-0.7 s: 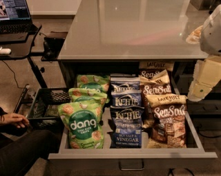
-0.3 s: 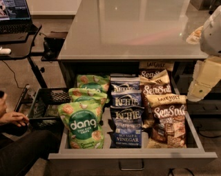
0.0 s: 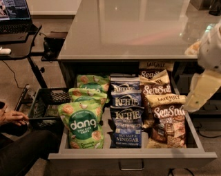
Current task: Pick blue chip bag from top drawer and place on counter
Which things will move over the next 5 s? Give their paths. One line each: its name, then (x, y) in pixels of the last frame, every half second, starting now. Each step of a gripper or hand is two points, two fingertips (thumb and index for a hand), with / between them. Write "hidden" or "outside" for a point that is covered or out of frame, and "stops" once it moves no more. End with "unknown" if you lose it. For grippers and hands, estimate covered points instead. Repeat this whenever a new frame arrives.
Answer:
robot gripper: (187, 109)/(186, 53) (175, 135)/(176, 80) (169, 143)/(170, 91) (163, 144)/(165, 94) (150, 147)/(152, 98) (138, 148)/(139, 99) (134, 144)/(134, 98) (135, 145)/(136, 98) (133, 145)/(135, 99) (130, 144)/(133, 101) (127, 143)/(132, 101)
human hand on the left: (7, 105)/(3, 111) (5, 87)/(6, 98) outside outside outside outside outside outside outside outside outside

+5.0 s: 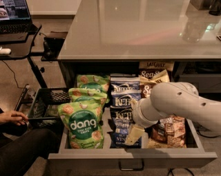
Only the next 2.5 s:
blue Kettle chip bag: (126, 128) (126, 130) (126, 131) (126, 131) (127, 130) (128, 117)
robot gripper: (127, 143)/(132, 101) (125, 136)/(129, 110) (125, 132)/(127, 116) (125, 129)/(126, 120) (126, 127)/(127, 121) (130, 113)/(131, 106)

